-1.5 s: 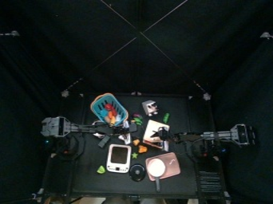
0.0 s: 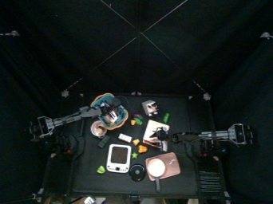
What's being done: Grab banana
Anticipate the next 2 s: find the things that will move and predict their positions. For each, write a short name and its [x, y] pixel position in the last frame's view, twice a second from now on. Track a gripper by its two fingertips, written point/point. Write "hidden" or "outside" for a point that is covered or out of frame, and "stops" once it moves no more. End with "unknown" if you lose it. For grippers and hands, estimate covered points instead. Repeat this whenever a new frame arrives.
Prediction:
robot's left gripper: [116, 110]/[121, 117] [114, 116]/[119, 122] [114, 117]/[119, 124] stops

